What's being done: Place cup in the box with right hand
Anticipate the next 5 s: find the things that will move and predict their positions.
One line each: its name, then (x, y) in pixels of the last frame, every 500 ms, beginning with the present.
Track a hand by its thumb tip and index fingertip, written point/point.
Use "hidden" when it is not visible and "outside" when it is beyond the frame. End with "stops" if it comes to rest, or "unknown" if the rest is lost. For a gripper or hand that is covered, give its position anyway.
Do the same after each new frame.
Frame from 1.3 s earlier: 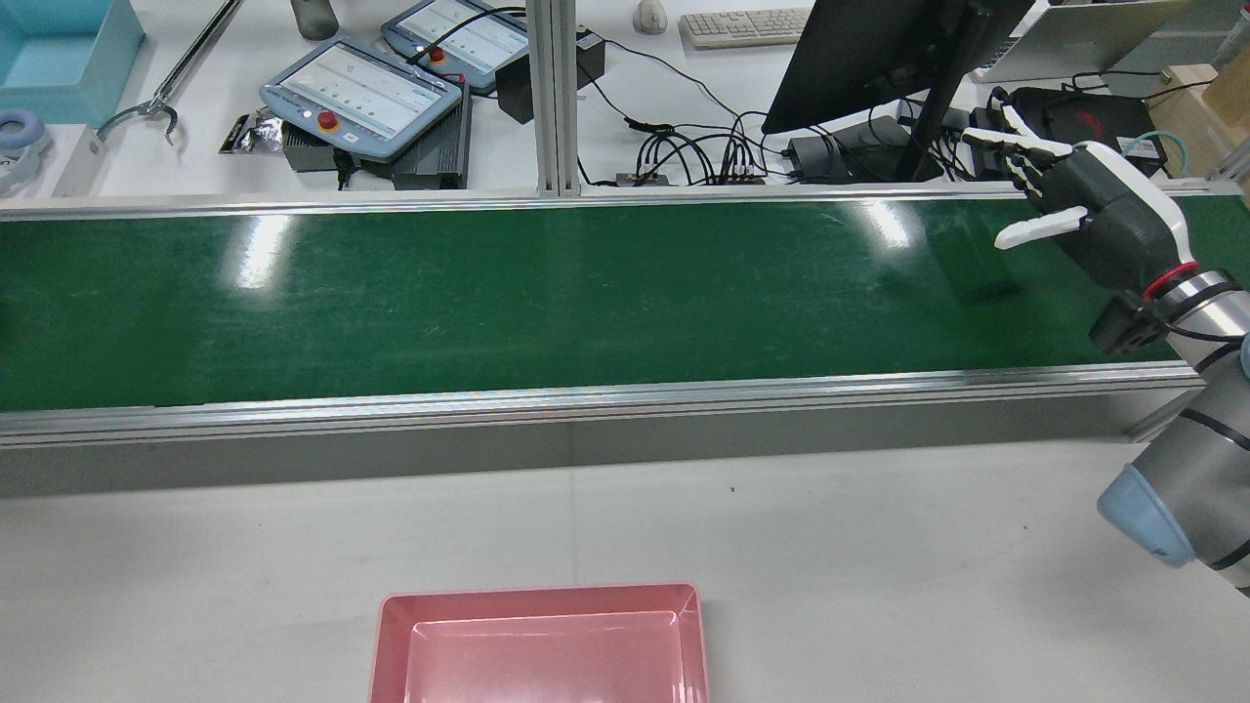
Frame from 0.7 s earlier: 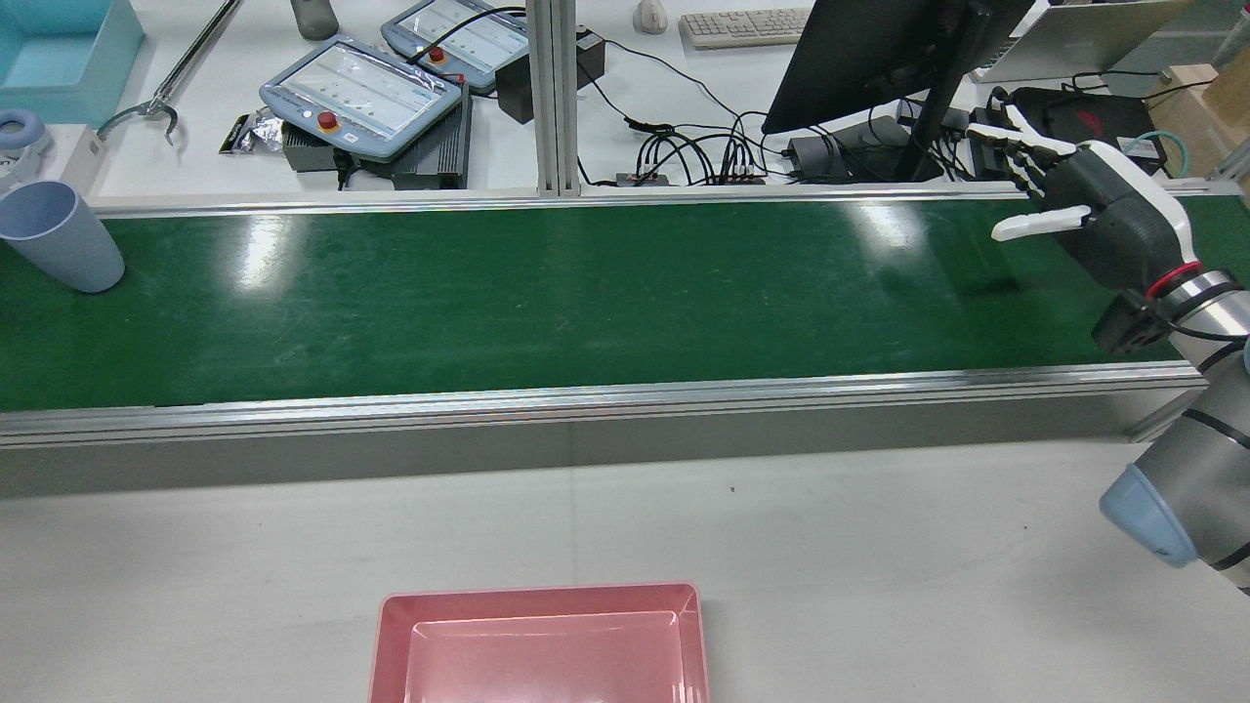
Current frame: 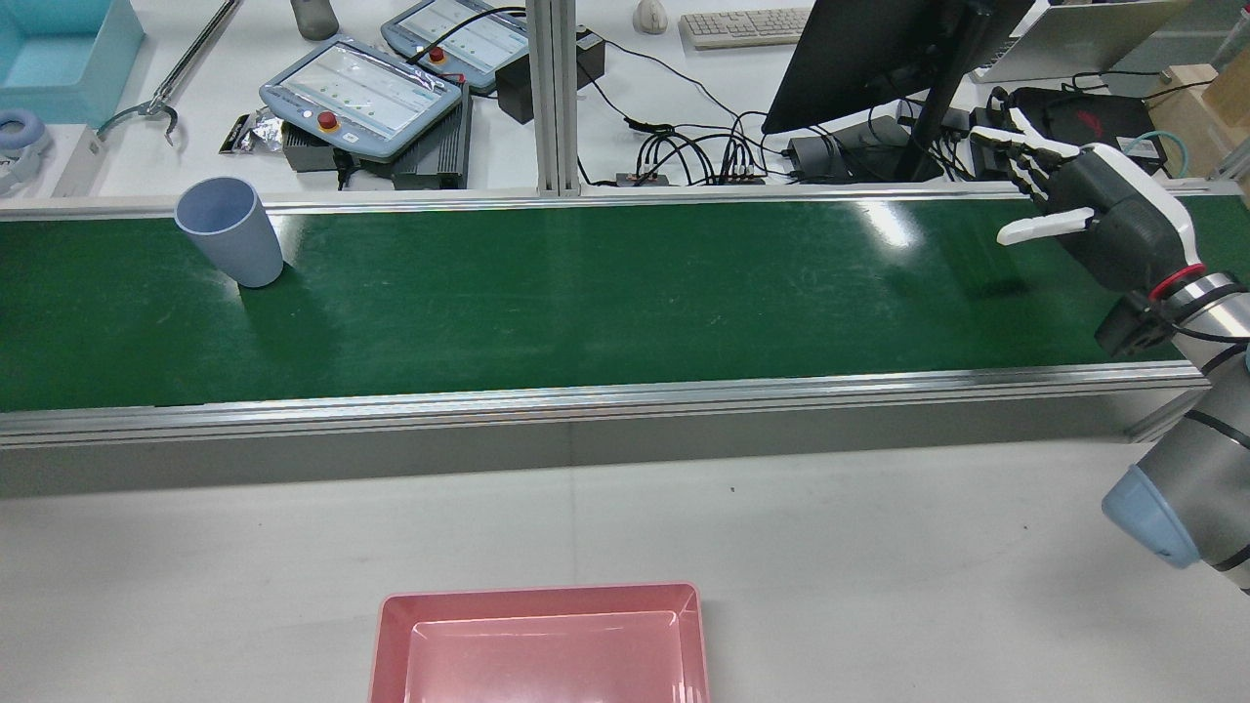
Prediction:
blue plastic cup: (230, 230) (351, 226) (470, 222) (585, 221) (702, 217) (815, 215) (921, 214) (978, 183) (1024, 126) (1069, 61) (924, 212)
right robot hand: (1000, 238)/(969, 131) (994, 235)/(969, 135) (987, 233)/(968, 139) (979, 234)/(961, 141) (970, 238)/(950, 144) (953, 244)/(934, 151) (940, 251)/(922, 159) (945, 219)/(935, 144) (970, 156)/(969, 98) (1008, 91)/(1006, 35) (876, 254)/(857, 196)

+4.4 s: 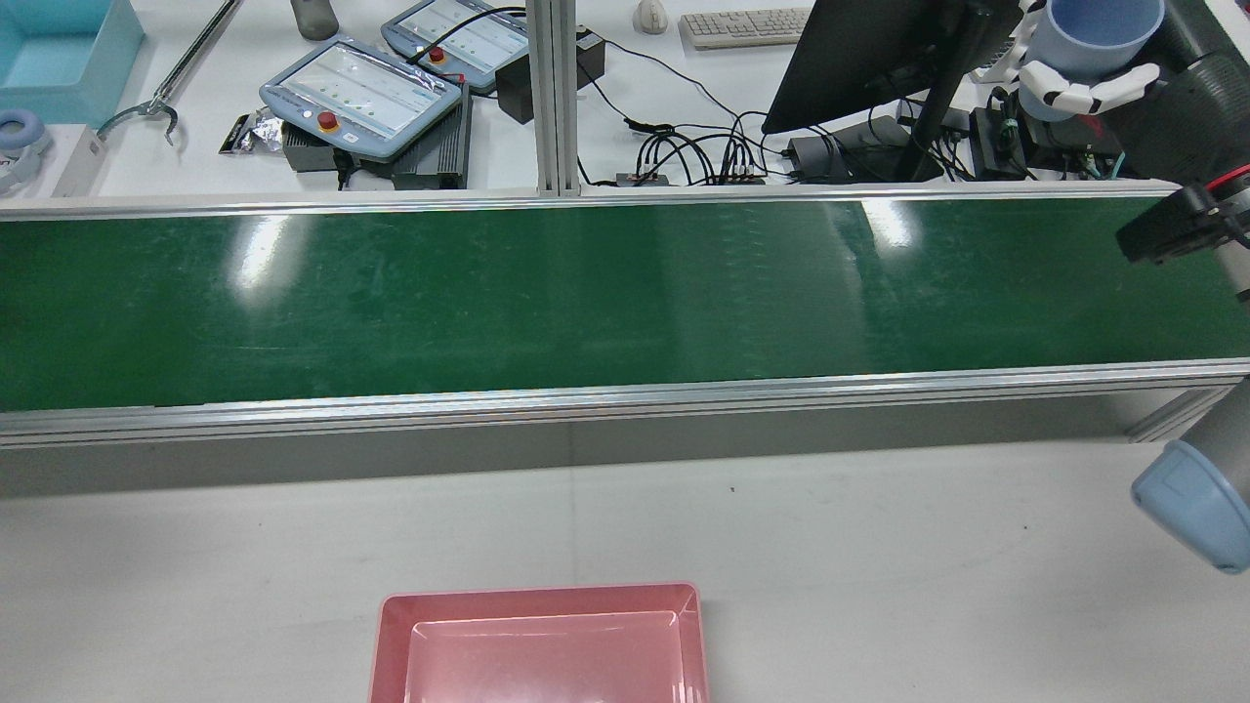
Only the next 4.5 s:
blue plastic cup: (1086, 43) (941, 194) (796, 345) (650, 496) (626, 529) (610, 567) hidden hidden hidden hidden
metal reacher grabber tool: (168, 82) (167, 83) (165, 83) (164, 84) (163, 84) (162, 84) (157, 84) (135, 53) (152, 57) (170, 61)
right robot hand: (1023, 72)/(1023, 16) (892, 235)/(874, 177) (760, 397)/(725, 338) (628, 560)/(576, 499) (600, 607)/(539, 508) (584, 652)/(510, 510) (637, 701)/(510, 505) (689, 541)/(579, 354) (859, 385)/(793, 244) (1031, 229)/(1008, 136)

